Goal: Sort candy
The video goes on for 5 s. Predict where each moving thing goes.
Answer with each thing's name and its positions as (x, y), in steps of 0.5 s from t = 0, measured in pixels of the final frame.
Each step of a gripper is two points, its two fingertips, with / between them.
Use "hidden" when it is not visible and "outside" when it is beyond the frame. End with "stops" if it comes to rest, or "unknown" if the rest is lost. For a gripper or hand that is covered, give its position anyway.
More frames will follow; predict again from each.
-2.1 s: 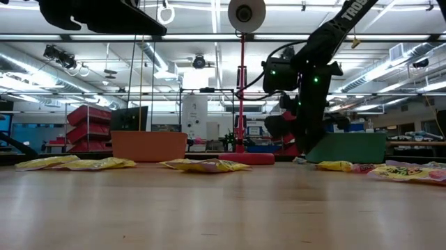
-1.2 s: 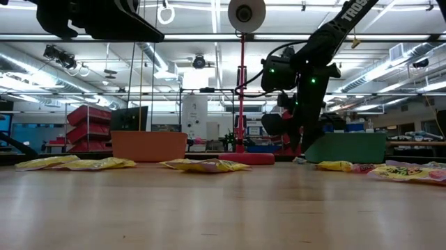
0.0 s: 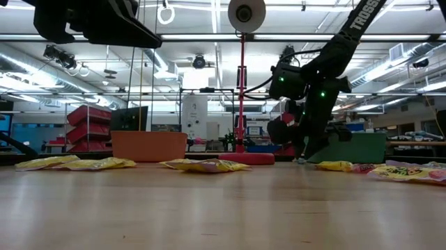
robot's left gripper: (160, 43)/(157, 44) (160, 44)/(157, 45) (159, 46)/(155, 47) (159, 47)/(156, 47) (159, 46)/(155, 47) (159, 46)/(155, 47) (159, 47)/(155, 47) (154, 57)/(151, 58) stops
robot's right gripper: (297, 158)/(304, 158) (300, 161)/(307, 161) (300, 165)/(304, 165) (297, 159)/(297, 159) (299, 145)/(299, 145) (282, 141)/(283, 140) (293, 123)/(288, 121) (308, 142)/(301, 139) (307, 149)/(300, 146) (306, 157)/(299, 154) (308, 164)/(301, 161)

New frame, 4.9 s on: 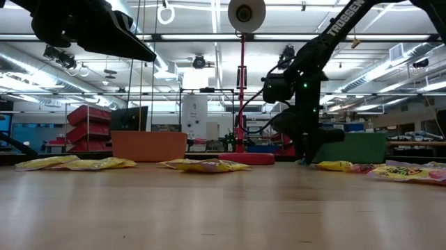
blue wrapped candy: (304, 161) (304, 162) (296, 149) (293, 128) (309, 110) (336, 117) (346, 130) hidden hidden hidden hidden
robot's right gripper: (308, 165)/(301, 161) (306, 164)/(304, 162) (303, 157)/(301, 156) (291, 126)/(291, 126) (302, 102)/(302, 102) (340, 118)/(342, 118) (344, 130)/(345, 130) (344, 142)/(345, 142) (343, 142)/(347, 142) (339, 137)/(346, 137) (314, 90)/(319, 91)

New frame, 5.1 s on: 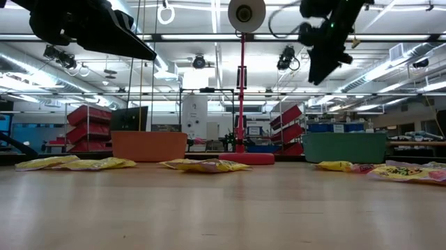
red wrapped candy: (364, 168) (364, 168) (364, 168) (364, 168) (364, 168) (364, 168) (364, 168) (358, 154) (331, 118) (308, 98) (320, 106)
robot's right gripper: (310, 82)/(315, 84) (321, 72)/(318, 75) (355, 128)/(350, 129) (367, 152)/(362, 151) (367, 156)/(361, 156) (371, 180)/(365, 177) (368, 172)/(365, 171) (362, 161)/(360, 160) (335, 117)/(334, 118) (308, 97)/(310, 98) (319, 108)/(322, 108)

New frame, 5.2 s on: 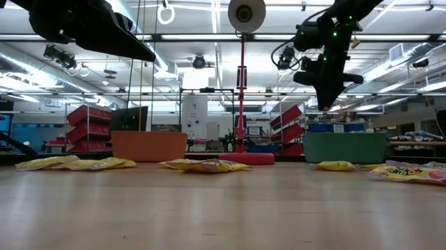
red wrapped candy: (325, 109) (334, 121) (340, 131) hidden hidden hidden hidden hidden hidden hidden hidden
robot's right gripper: (321, 110)/(324, 110) (331, 124)/(334, 124) (339, 138)/(342, 138) (345, 143)/(348, 143) (344, 143)/(349, 143) (343, 143)/(349, 143) (332, 125)/(337, 125) (313, 87)/(316, 89) (335, 78)/(333, 80) (405, 109)/(398, 111) (414, 144)/(407, 142)

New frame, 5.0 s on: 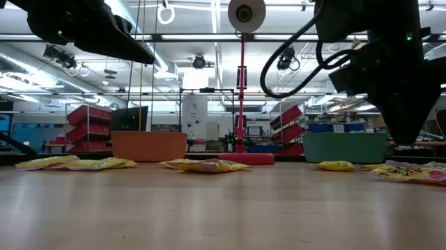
red wrapped candy: hidden hidden hidden hidden hidden (379, 145) (334, 128) (316, 127) (321, 124) (328, 112) (326, 112)
robot's right gripper: (414, 144)/(407, 142) (430, 164)/(413, 160) (421, 166)/(403, 161) (423, 177)/(411, 173) (423, 173)/(420, 172) (390, 145)/(388, 144) (333, 126)/(332, 126) (314, 128)/(314, 128) (323, 129)/(323, 129) (330, 109)/(331, 109) (322, 108)/(324, 108)

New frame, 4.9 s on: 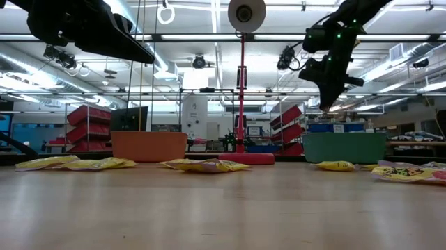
robot's right gripper: (324, 108)/(325, 109) (326, 118)/(327, 118) (325, 134)/(326, 134) (327, 140)/(328, 140) (326, 140)/(328, 140) (323, 140)/(330, 139) (322, 131)/(330, 131) (314, 93)/(321, 95) (360, 78)/(355, 83) (418, 111)/(406, 112) outside/(443, 148)

